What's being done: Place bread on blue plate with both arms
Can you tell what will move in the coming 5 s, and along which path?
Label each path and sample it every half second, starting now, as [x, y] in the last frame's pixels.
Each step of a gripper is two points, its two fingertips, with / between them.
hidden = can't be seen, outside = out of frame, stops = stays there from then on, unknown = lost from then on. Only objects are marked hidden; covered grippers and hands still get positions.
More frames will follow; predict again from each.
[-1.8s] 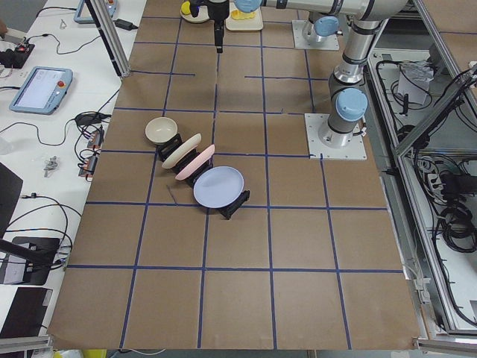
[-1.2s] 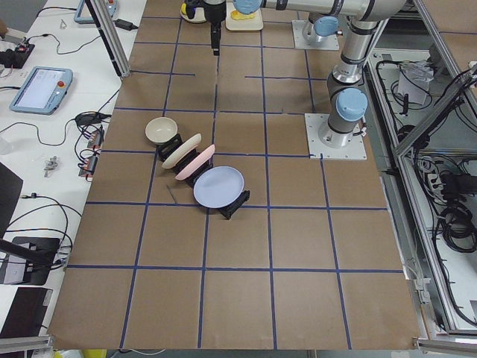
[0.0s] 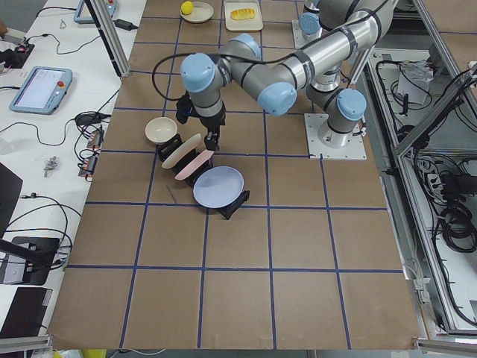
blue plate: [218, 186] [218, 186] [218, 186] [218, 186] [218, 186] [218, 181] [217, 177] [214, 143] [209, 93] [205, 58] [205, 54]
left gripper: [211, 150]/[214, 146] [195, 210]/[200, 211] [194, 218]/[199, 218] [194, 221]/[198, 221] [194, 222]/[198, 221] [193, 214]/[197, 213] [192, 206]/[195, 205] [190, 169]/[193, 168] [188, 109]/[189, 106] [187, 68]/[188, 63] [188, 63]/[189, 59]

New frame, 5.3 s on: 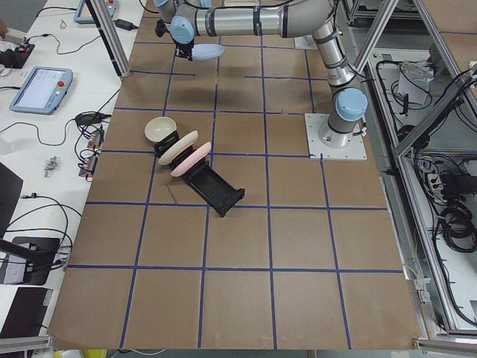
blue plate: [204, 51] [214, 58] [220, 63] [219, 65] stops
yellow bread: hidden hidden [230, 7] [225, 21] [219, 34] [217, 43] [215, 50] [214, 57] [215, 62] [216, 67] [216, 71]
left gripper: [189, 60]/[190, 57] [200, 66]/[201, 63] [206, 70]/[206, 66] [203, 70]/[202, 66] [199, 71]/[198, 66] [200, 65]/[199, 60] [203, 57]/[203, 53] [206, 48]/[206, 45] [210, 51]/[210, 48] [213, 55]/[213, 52] [216, 57]/[216, 54]
right gripper: outside outside [230, 10]/[230, 6] [225, 24]/[225, 20] [219, 37]/[219, 33] [217, 47]/[217, 42] [215, 54]/[215, 49] [214, 61]/[214, 56] stops

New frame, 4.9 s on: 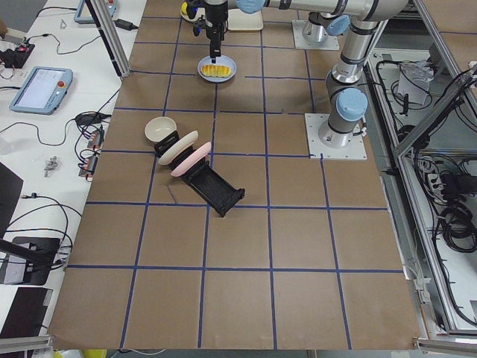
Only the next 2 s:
right gripper: [213, 63]/[213, 57] [214, 55]/[214, 49] [215, 46]/[215, 41] [215, 42]/[215, 37] [215, 42]/[215, 37]

